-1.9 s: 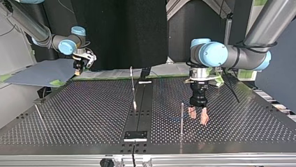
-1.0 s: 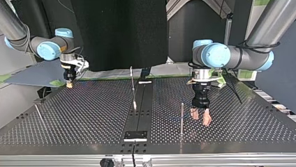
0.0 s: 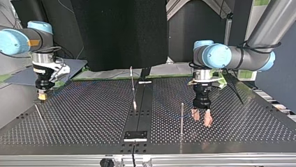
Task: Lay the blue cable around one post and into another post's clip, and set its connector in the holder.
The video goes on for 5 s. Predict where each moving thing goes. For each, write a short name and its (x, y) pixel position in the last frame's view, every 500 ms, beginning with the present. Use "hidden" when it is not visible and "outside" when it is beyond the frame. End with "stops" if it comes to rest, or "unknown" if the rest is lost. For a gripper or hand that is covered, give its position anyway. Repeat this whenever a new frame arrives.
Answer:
small cable connector: (44, 98) (35, 96) (37, 93) (35, 94) (34, 97) (35, 98) (37, 98) (38, 99) stops
robot's right gripper: (45, 94) (36, 93) (41, 87) (34, 92) (34, 94) (34, 95) (35, 95) (37, 96) stops

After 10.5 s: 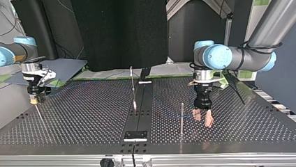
robot's left gripper: (202, 116) (200, 115) (191, 114) (195, 110) (194, 106) (206, 103) (210, 110) (189, 113) (189, 102) (190, 93) (191, 84)

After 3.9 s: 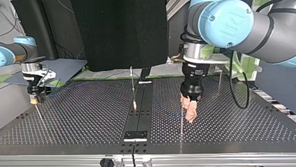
robot's left gripper: (189, 104) (190, 95) (191, 86) (198, 78) (201, 81) (202, 82) (203, 82) (193, 77) (176, 68) (169, 58) (171, 51)

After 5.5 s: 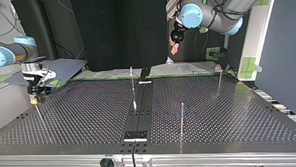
robot's left gripper: (174, 44) (177, 37) (180, 28) (179, 34) (178, 40) (177, 45) (178, 50) (182, 47) stops

